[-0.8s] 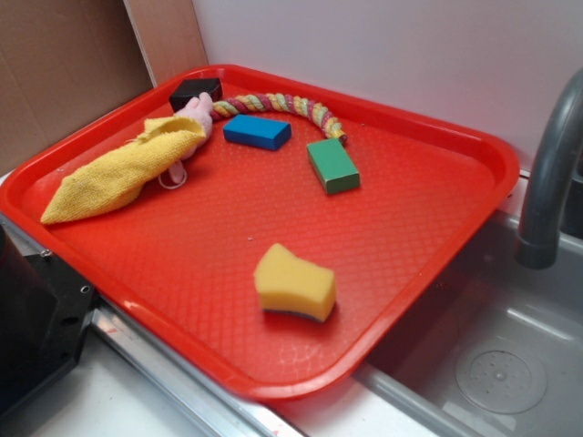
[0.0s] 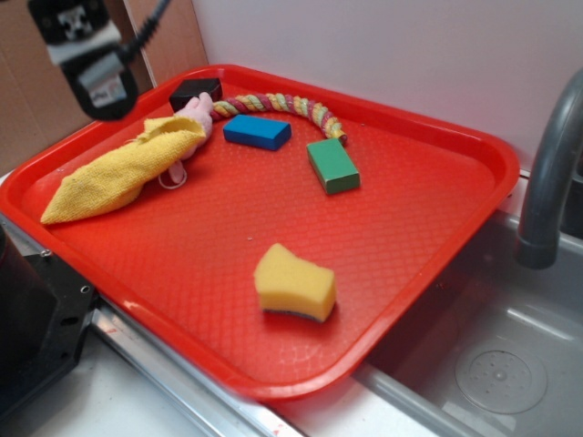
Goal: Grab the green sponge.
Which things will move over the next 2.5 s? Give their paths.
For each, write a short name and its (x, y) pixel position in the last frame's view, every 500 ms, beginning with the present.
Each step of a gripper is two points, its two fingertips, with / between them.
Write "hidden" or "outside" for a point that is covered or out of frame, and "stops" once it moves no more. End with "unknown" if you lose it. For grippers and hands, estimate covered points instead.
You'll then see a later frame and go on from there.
yellow sponge with dark scouring pad: (294, 284) (292, 285) (290, 286) (273, 305) (270, 303) (271, 295)
robot's right gripper: (95, 60)/(123, 103) (226, 163)/(230, 227) (313, 225)/(296, 293) (261, 300)/(230, 373) (261, 291)/(247, 358) (244, 304)/(241, 347)

